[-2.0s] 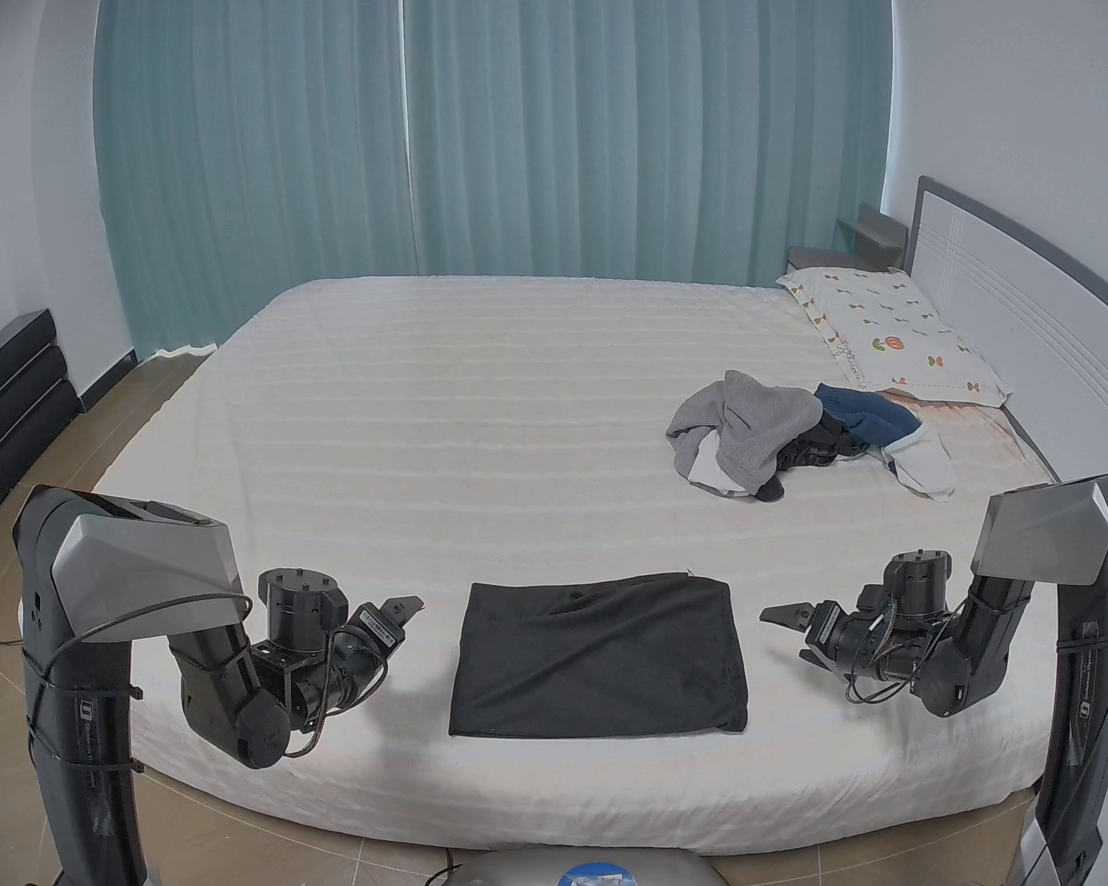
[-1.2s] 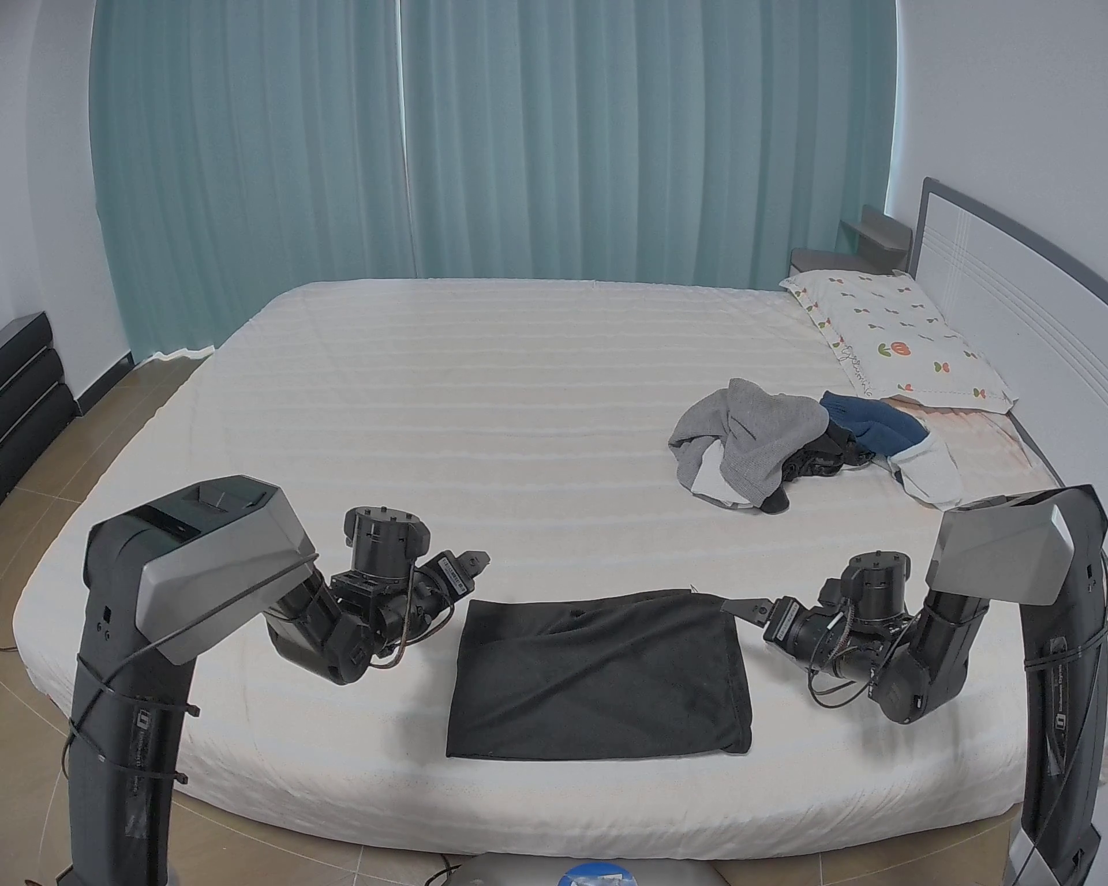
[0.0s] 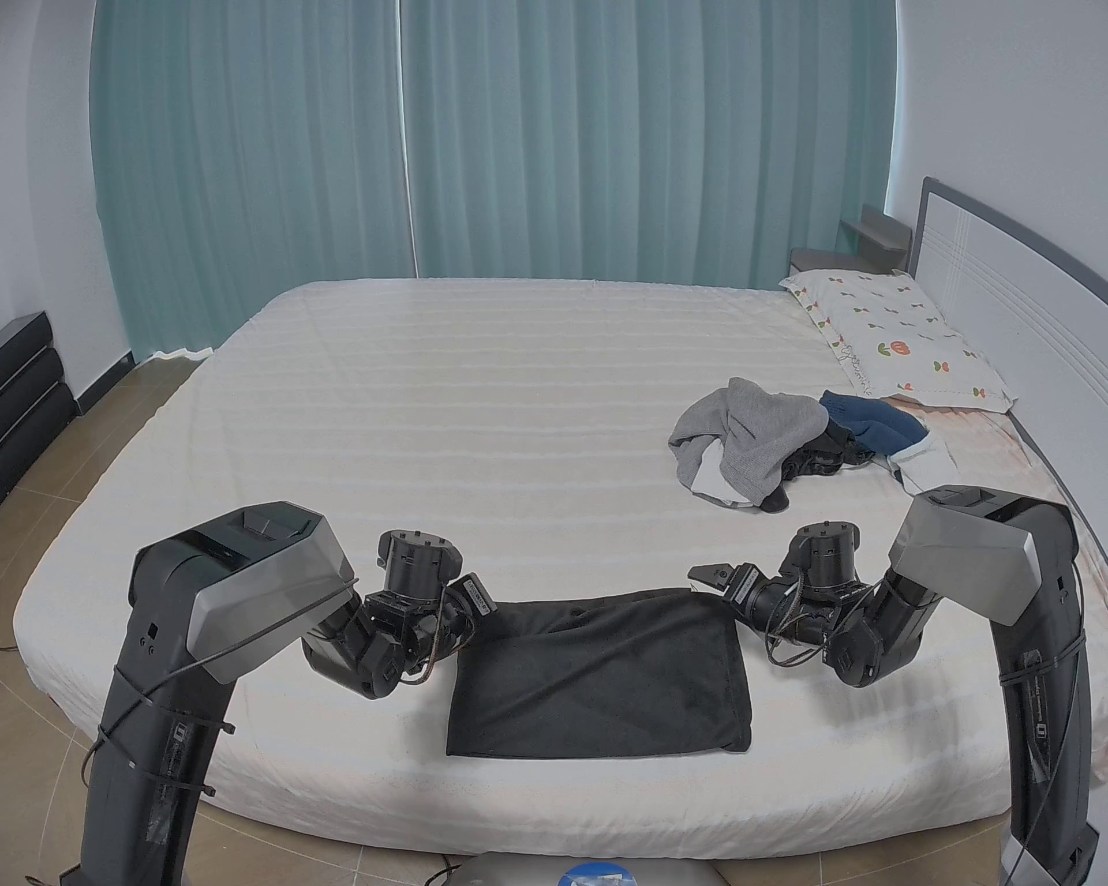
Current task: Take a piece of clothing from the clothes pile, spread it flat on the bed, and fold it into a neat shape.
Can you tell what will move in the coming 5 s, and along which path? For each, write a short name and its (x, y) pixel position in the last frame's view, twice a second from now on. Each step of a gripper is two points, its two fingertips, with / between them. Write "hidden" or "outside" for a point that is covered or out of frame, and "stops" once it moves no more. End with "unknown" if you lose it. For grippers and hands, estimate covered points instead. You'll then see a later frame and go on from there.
robot's left gripper: (469, 600)/(472, 598) (456, 599)/(459, 597) (450, 599)/(453, 597) (449, 599)/(452, 597) (449, 598)/(452, 596) (449, 598)/(452, 596) (448, 598)/(452, 595) (428, 612)/(475, 582) (423, 610)/(477, 568) stops
robot's right gripper: (695, 565)/(736, 605) (695, 568)/(736, 608) (692, 565)/(734, 604) (710, 581)/(719, 590) (727, 576)/(729, 578) (734, 575)/(736, 578) (736, 575)/(741, 581) (718, 571)/(760, 611) (707, 663)/(758, 680) (699, 694)/(754, 701) (722, 706)/(734, 707)

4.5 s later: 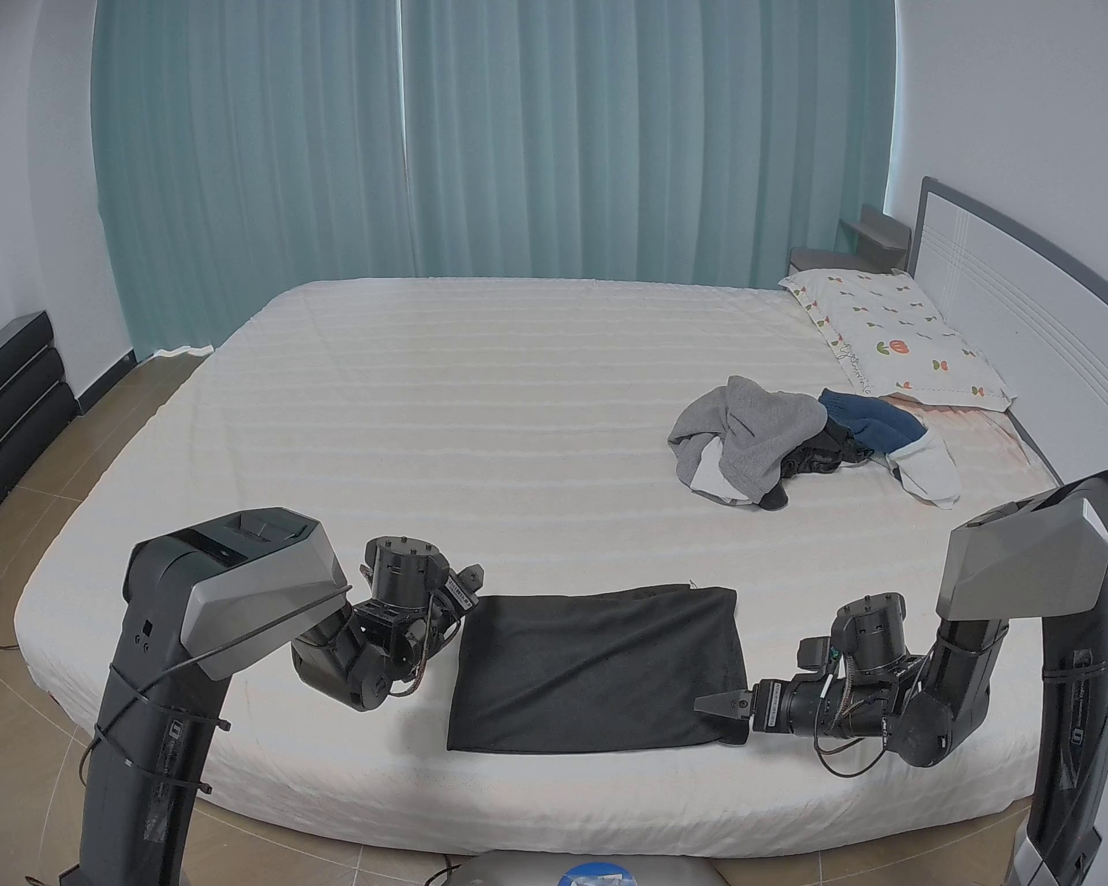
robot's right gripper: (699, 694)/(754, 701) (722, 706)/(734, 707) (742, 710)/(745, 710) (734, 715)/(761, 711) (717, 684)/(773, 688) (719, 699)/(754, 700) (744, 711)/(747, 710) (753, 716)/(756, 716) (754, 722)/(758, 721) (755, 728)/(758, 727) (728, 713)/(786, 703)

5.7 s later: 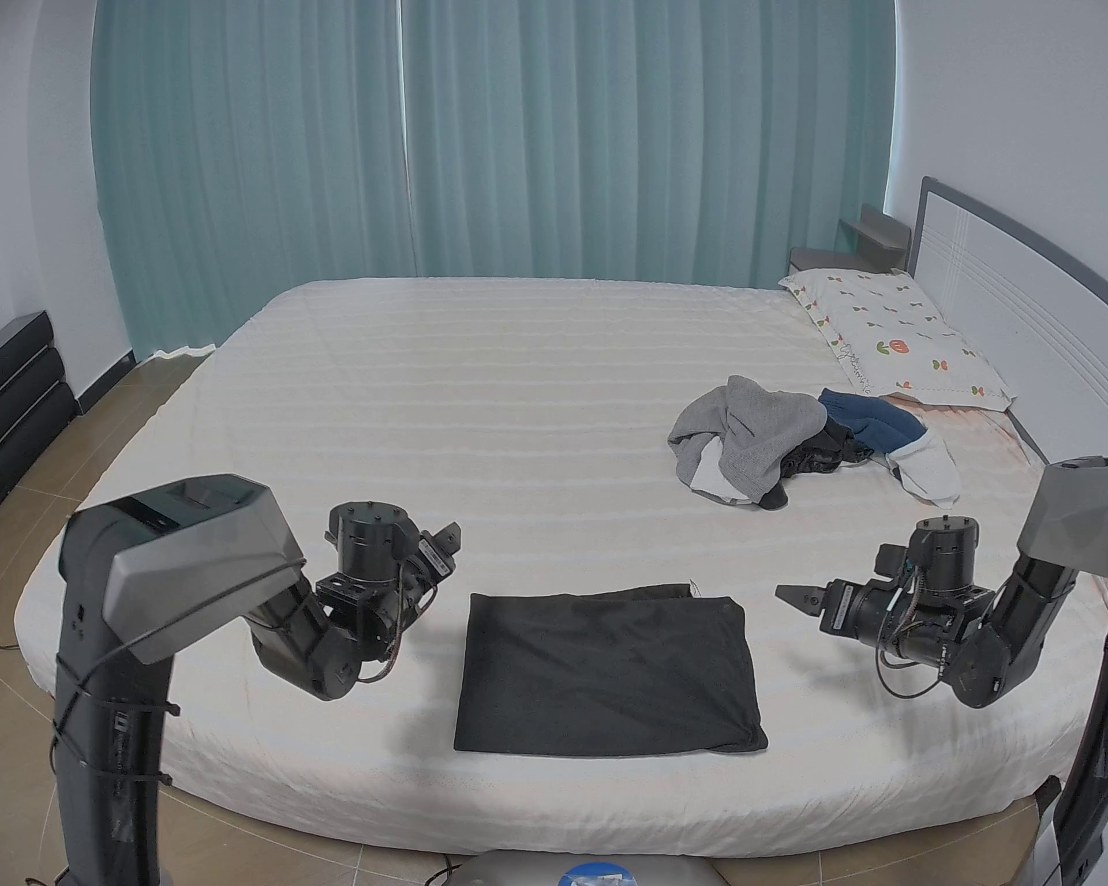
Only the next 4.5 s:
robot's left gripper: (395, 575)/(453, 532) (266, 535)/(335, 483) (93, 537)/(162, 493) outside/(33, 596) outside outside/(30, 703) (6, 715)/(76, 737) (30, 724)/(104, 757) (54, 737)/(132, 781) (53, 738)/(132, 780)
robot's right gripper: (780, 583)/(836, 597) (891, 558)/(948, 564) (991, 619)/(1041, 610) (1014, 759)/(1068, 709) (1077, 726)/outside (1075, 741)/outside (1064, 754)/outside (1046, 739)/(1105, 699) (1039, 746)/(1099, 705) (1039, 746)/(1099, 705)

